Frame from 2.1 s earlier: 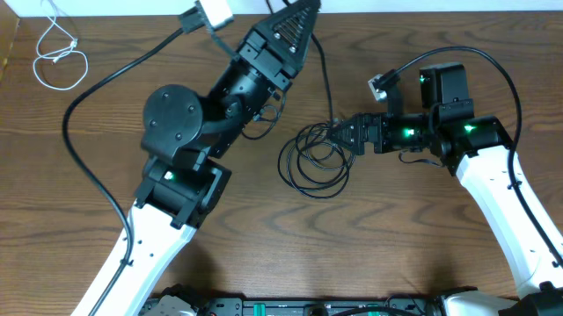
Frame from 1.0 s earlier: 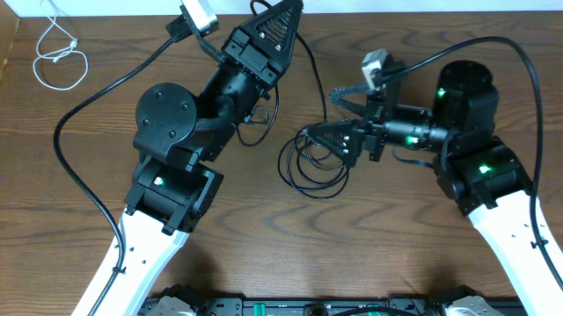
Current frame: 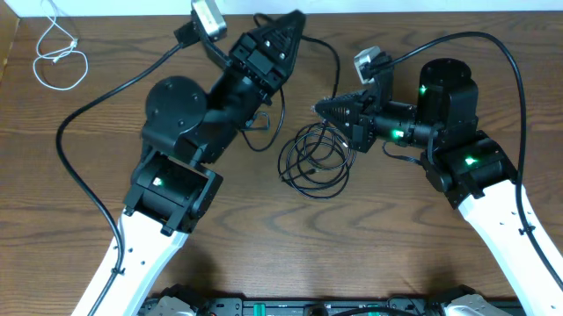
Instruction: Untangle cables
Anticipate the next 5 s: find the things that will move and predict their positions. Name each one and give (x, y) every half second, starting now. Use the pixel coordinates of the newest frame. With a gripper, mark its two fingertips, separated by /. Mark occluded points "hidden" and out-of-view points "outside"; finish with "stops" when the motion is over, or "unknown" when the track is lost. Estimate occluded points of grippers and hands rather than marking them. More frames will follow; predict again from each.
short black USB cable: (299, 98) (297, 103) (304, 112) (318, 140) (304, 132) (298, 130) (297, 130) (294, 129) (277, 107) (251, 71) (200, 68)
robot's left gripper: (299, 18)/(299, 17) (244, 55)/(251, 47) (256, 54)/(264, 45) (248, 55)/(258, 44) (261, 73)/(270, 64) (264, 76)/(269, 61) (281, 85)/(282, 65) (283, 78)/(283, 72) (279, 67)/(279, 66) (255, 21)/(256, 20) (165, 10)/(166, 9)
robot's right gripper: (318, 106)/(318, 106) (321, 109)/(321, 109) (321, 110)/(321, 110) (314, 116)/(314, 116) (303, 116)/(303, 116) (302, 122)/(302, 122) (299, 124)/(299, 124) (299, 124)/(299, 124) (299, 128)/(300, 125) (301, 133)/(313, 119) (304, 139)/(318, 123)

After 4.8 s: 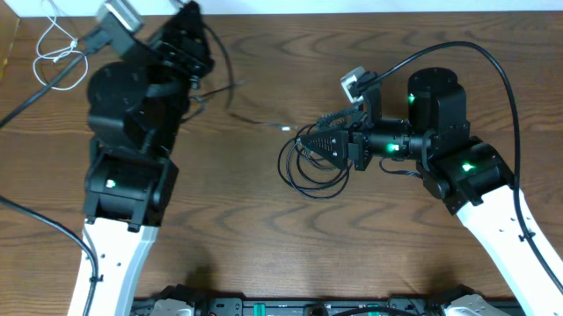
short black USB cable: (213, 68) (180, 67) (194, 63) (130, 95) (102, 111) (84, 119) (76, 121) (68, 125) (62, 128) stops
robot's left gripper: (190, 6)/(191, 5) (174, 5)/(175, 4) (157, 10)/(159, 9) (97, 61)/(98, 60) (44, 89)/(45, 88) (21, 100)/(23, 99) outside outside (13, 147)/(35, 115) (108, 153)/(123, 121) (107, 164)/(117, 137)
robot's right gripper: (304, 139)/(317, 125) (304, 138)/(320, 122) (304, 140)/(321, 122) (304, 140)/(323, 119) (305, 138)/(326, 117) (306, 140)/(328, 120) (310, 139)/(335, 122) (311, 138)/(337, 121) (317, 141)/(345, 127) (320, 144)/(349, 130) (321, 144)/(351, 130)

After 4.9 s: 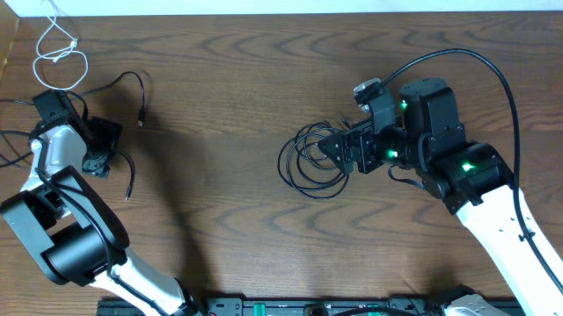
short black USB cable: (62, 128) (63, 126) (64, 125) (64, 125) (65, 120) (65, 117) (65, 117) (65, 118) (66, 119) (69, 120) (79, 124)
robot's left gripper: (107, 163)/(117, 134) (119, 147)/(121, 140) (119, 143)/(121, 135) (120, 147)/(124, 131) (126, 135)/(126, 134) (114, 121)/(115, 113) (125, 108)/(137, 83) (129, 90)/(152, 76) (136, 97)/(146, 91) (134, 88)/(135, 87) (132, 109)/(133, 108)
robot's right gripper: (321, 144)/(351, 130) (321, 145)/(352, 131) (322, 146)/(352, 132) (322, 145)/(353, 132) (322, 148)/(353, 135) (322, 148)/(353, 135) (322, 148)/(354, 135) (321, 148)/(351, 137) (319, 146)/(350, 135) (320, 148)/(350, 137) (322, 153)/(351, 143)

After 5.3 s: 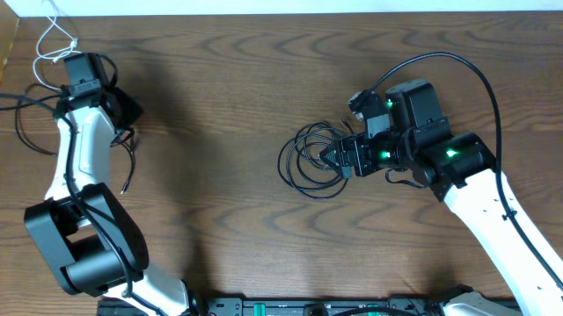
short black USB cable: (84, 126) (89, 125) (91, 123) (92, 122) (93, 119) (92, 120) (91, 122) (93, 120) (94, 118) stops
robot's left gripper: (115, 125)/(129, 111) (89, 147)/(105, 127) (115, 159)/(129, 140) (131, 141)/(134, 135) (133, 120)/(138, 110) (84, 126)/(101, 101) (47, 152)/(64, 126) (49, 159)/(62, 138) (58, 144)/(61, 137) (38, 149)/(52, 122) (68, 119)/(80, 83)
robot's right gripper: (323, 155)/(352, 145) (322, 155)/(352, 145) (322, 155)/(353, 145) (322, 155)/(353, 145) (322, 156)/(353, 146) (322, 157)/(353, 147) (322, 157)/(354, 147) (322, 156)/(354, 147) (322, 156)/(354, 147) (322, 155)/(354, 147) (334, 143)/(376, 143)

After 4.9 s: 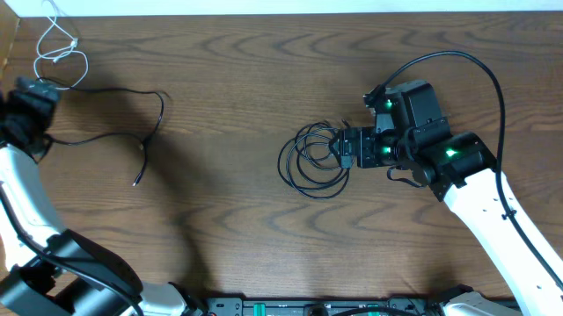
long black cable: (318, 160) (318, 160) (318, 160) (318, 160) (318, 160) (318, 160) (318, 160) (319, 159) (320, 154) (322, 132) (322, 117)
robot's left gripper: (43, 123)/(56, 85) (209, 131)/(240, 120) (263, 146)/(297, 154) (288, 162)/(303, 167) (284, 159)/(298, 164) (279, 155)/(297, 162) (283, 158)/(296, 163) (285, 163)/(289, 165) (306, 145)/(308, 145) (328, 78)/(329, 78) (315, 20)/(316, 21)
robot's right gripper: (332, 145)/(373, 142) (364, 144)/(408, 154) (384, 148)/(427, 162) (384, 148)/(428, 162) (386, 157)/(430, 171) (386, 157)/(430, 171) (386, 157)/(430, 172) (386, 160)/(431, 174) (386, 159)/(430, 174) (361, 155)/(401, 160) (335, 134)/(365, 129)

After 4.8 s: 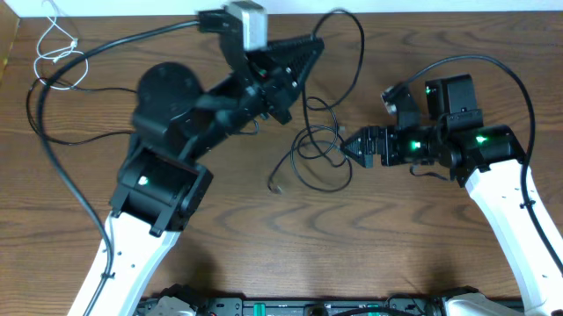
long black cable: (321, 121) (323, 110) (331, 98) (339, 99) (311, 119) (320, 123) (328, 127) (334, 131) (349, 128) (357, 136) (356, 135)
robot's left gripper: (317, 36)/(318, 37) (310, 1)/(312, 3) outside outside outside (285, 6)/(287, 6) (323, 39)/(324, 40) (316, 59)/(318, 59) (279, 92)/(315, 96) (290, 93)/(329, 111) (298, 89)/(336, 102)
robot's right gripper: (341, 144)/(374, 141) (310, 133)/(340, 129) (355, 128)/(391, 140) (412, 112)/(449, 134) (400, 111)/(436, 123) (362, 106)/(392, 92) (333, 97)/(363, 83) (350, 87)/(350, 87) (384, 78)/(384, 78) (382, 80)/(382, 80) (377, 67)/(377, 67)

